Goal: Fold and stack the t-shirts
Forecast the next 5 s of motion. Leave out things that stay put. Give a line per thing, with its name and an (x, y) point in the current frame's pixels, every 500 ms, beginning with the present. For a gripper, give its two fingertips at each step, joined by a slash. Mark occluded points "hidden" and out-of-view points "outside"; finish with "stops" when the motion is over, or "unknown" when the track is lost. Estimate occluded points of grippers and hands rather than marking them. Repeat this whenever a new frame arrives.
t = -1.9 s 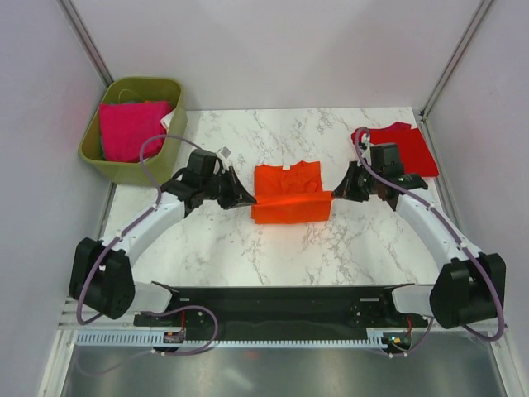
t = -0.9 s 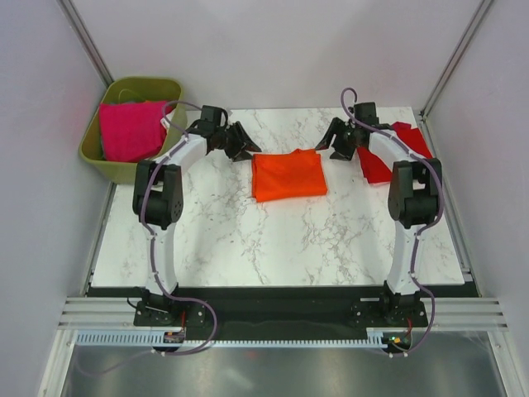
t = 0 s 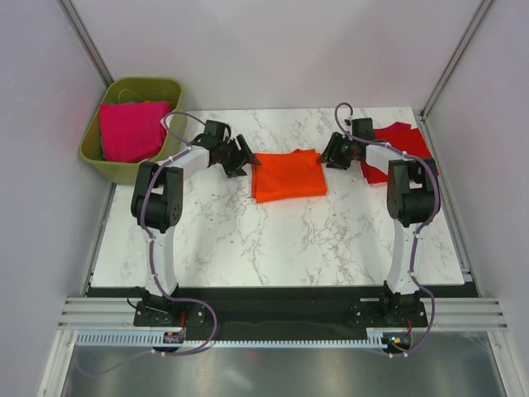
orange t-shirt: (288, 175) (288, 174) (285, 170) (279, 165) (279, 165) (279, 165) (279, 165) (278, 166) (284, 166) (314, 150) (377, 145)
robot's left gripper: (246, 173)/(259, 164) (250, 168)/(260, 160) (250, 162)/(256, 158) (248, 151)/(253, 147) (247, 151)/(253, 147) (247, 151)/(254, 147) (246, 153)/(255, 147) (252, 151)/(252, 151) (255, 152)/(255, 152) (278, 134)/(278, 134) (358, 132)/(358, 132)
robot's right gripper: (318, 161)/(327, 166) (312, 153)/(320, 157) (309, 150)/(320, 155) (313, 155)/(325, 161) (302, 146)/(313, 152) (301, 145)/(312, 150) (302, 146)/(311, 149) (301, 151)/(301, 151) (305, 154)/(305, 154) (340, 126)/(340, 126) (418, 116)/(418, 116)

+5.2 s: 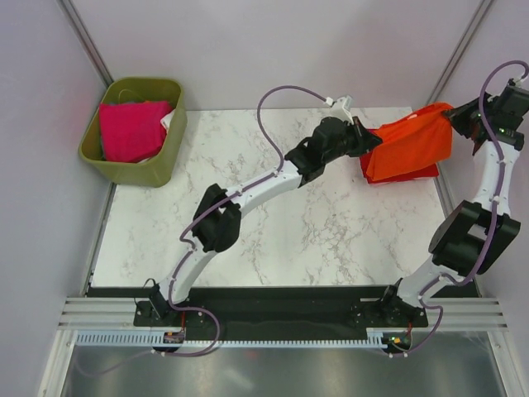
orange t-shirt: (410, 144) (403, 155) (398, 152) (394, 150) (394, 150) (394, 150) (394, 150) (393, 151) stops
robot's left gripper: (380, 140)/(380, 140) (378, 143)/(378, 143) (367, 130)/(367, 130) (325, 126)/(343, 118) (294, 98)/(314, 90) (275, 122)/(293, 114) (273, 115)/(289, 107) stops
robot's right gripper: (446, 114)/(446, 114) (435, 132)/(435, 132) (426, 118)/(427, 119) (421, 109)/(431, 125) (399, 109)/(405, 121) (375, 129)/(376, 132) (373, 150)/(373, 151) (379, 149)/(379, 151) (370, 158)/(370, 159) (387, 141)/(387, 143) (395, 151)/(394, 152)

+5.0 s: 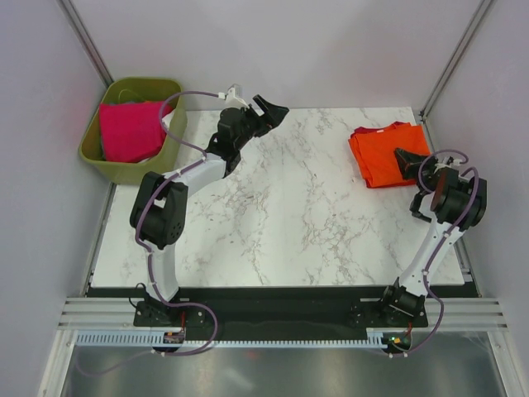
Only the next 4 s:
robot's left gripper: (272, 118)/(287, 109) (272, 118)/(287, 109) (270, 117)/(285, 108) (270, 117)/(285, 108) (270, 117)/(285, 108) (266, 117)/(281, 107) (239, 139)/(259, 133) (208, 189)/(230, 187) (200, 214)/(222, 211)
robot's right gripper: (395, 150)/(395, 151) (394, 121)/(394, 123) (385, 129)/(385, 131) (373, 117)/(373, 119) (350, 136)/(350, 138) (351, 110)/(354, 119) (323, 129)/(341, 135) (341, 182)/(364, 186) (347, 206)/(370, 212)

